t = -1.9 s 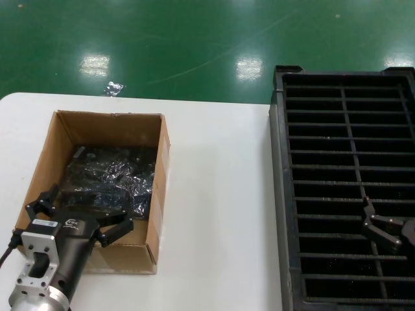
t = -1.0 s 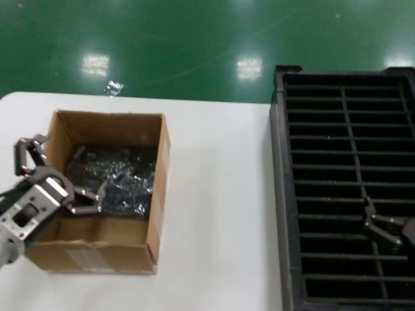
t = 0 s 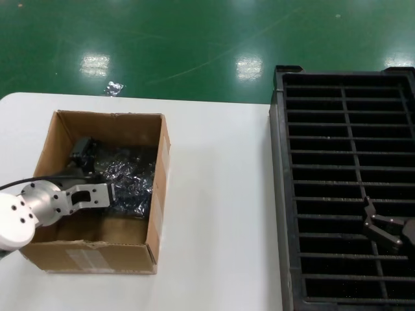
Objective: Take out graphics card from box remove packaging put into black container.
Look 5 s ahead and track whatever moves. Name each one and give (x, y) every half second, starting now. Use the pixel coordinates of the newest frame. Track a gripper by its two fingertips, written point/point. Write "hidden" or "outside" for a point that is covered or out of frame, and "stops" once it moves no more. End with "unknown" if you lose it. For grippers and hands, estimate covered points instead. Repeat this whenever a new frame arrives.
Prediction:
grey anti-static bag: (111, 174) (111, 174) (113, 169) (112, 163) (111, 146) (116, 127) (159, 144) (178, 154) stops
graphics card: (110, 170) (110, 170) (111, 167) (110, 162) (108, 145) (111, 127) (149, 143) (166, 153) stops
left gripper: (97, 143)/(105, 198) (95, 149)/(101, 187) (99, 158)/(100, 166) (97, 157)/(98, 162) (87, 134)/(88, 138) (87, 108)/(88, 112) (135, 124)/(136, 129) (156, 135)/(157, 140) stops
right gripper: (367, 197)/(414, 197) (367, 197)/(414, 197) (367, 197)/(414, 197) (367, 197)/(414, 197) (367, 197)/(414, 197) (367, 197)/(414, 197) (367, 197)/(414, 197) (359, 184)/(414, 182) (330, 147)/(399, 140) (290, 124)/(358, 103) (267, 139)/(309, 115)

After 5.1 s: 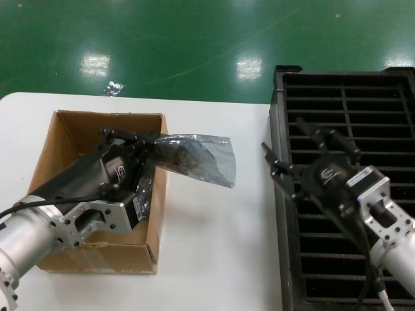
grey anti-static bag: (177, 156) (177, 156) (177, 156) (177, 156) (173, 155) (171, 158) (165, 157) (162, 151) (160, 147) (177, 138) (182, 133)
graphics card: (166, 155) (166, 155) (166, 155) (166, 155) (164, 155) (162, 156) (158, 153) (156, 149) (166, 149) (239, 162) (316, 156)
right gripper: (263, 143)/(299, 119) (230, 171)/(241, 161) (219, 170)/(226, 163) (209, 168)/(211, 165) (193, 175)/(200, 165) (184, 184)/(196, 165) (177, 180)/(189, 159) (182, 170)/(190, 158) (192, 163)/(195, 157) (263, 180)/(267, 176) (343, 183)/(347, 178)

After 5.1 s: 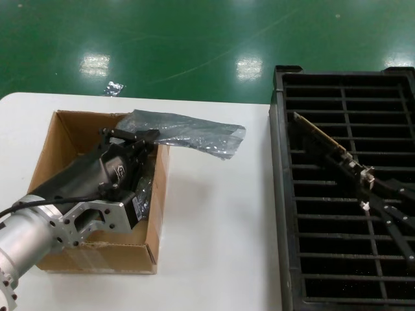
graphics card: (331, 155) (335, 152) (331, 158) (329, 207) (339, 231) (349, 254) (351, 265) (355, 263) (361, 262) (361, 264) (353, 266)
right gripper: (359, 183)/(362, 178) (360, 180)/(364, 175) (358, 181)/(362, 176) (365, 215)/(367, 210) (375, 236)/(376, 230) (385, 257)/(386, 251) (383, 264)/(384, 258) (383, 261)/(384, 255) (388, 260)/(388, 253) (383, 263)/(384, 257) (374, 262)/(375, 256)

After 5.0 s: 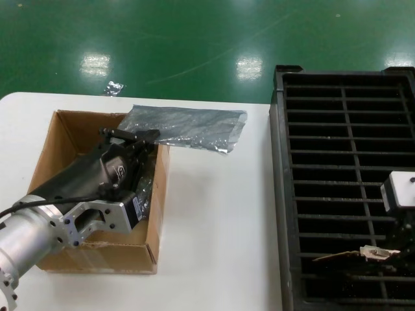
graphics card: (353, 266) (352, 266) (350, 266) (338, 266) stops
right gripper: (374, 262)/(375, 256) (370, 263)/(371, 257) (366, 264)/(367, 257) (378, 285)/(364, 240) (392, 309)/(355, 243) (399, 285)/(361, 224) (397, 239)/(385, 223) (405, 271)/(395, 261) (403, 263)/(393, 253) (385, 180)/(379, 163) (385, 117)/(405, 92)

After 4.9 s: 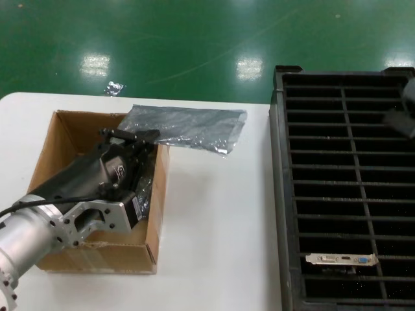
grey anti-static bag: (184, 128) (184, 128) (184, 128) (184, 128) (194, 141) (219, 173) (226, 201) (221, 202) stops
left gripper: (158, 132)/(158, 137) (158, 132)/(158, 137) (158, 132)/(158, 137) (158, 132)/(158, 137) (169, 146)/(169, 150) (195, 181)/(196, 184) (210, 208)/(210, 212) (206, 194)/(206, 209) (160, 142)/(173, 181) (123, 108)/(154, 164) (117, 114)/(164, 169)

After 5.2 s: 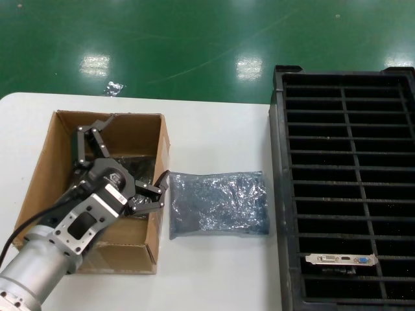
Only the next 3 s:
left gripper: (114, 116)/(169, 171) (93, 141)/(154, 178) (72, 165)/(139, 186) (56, 185)/(128, 192) stops

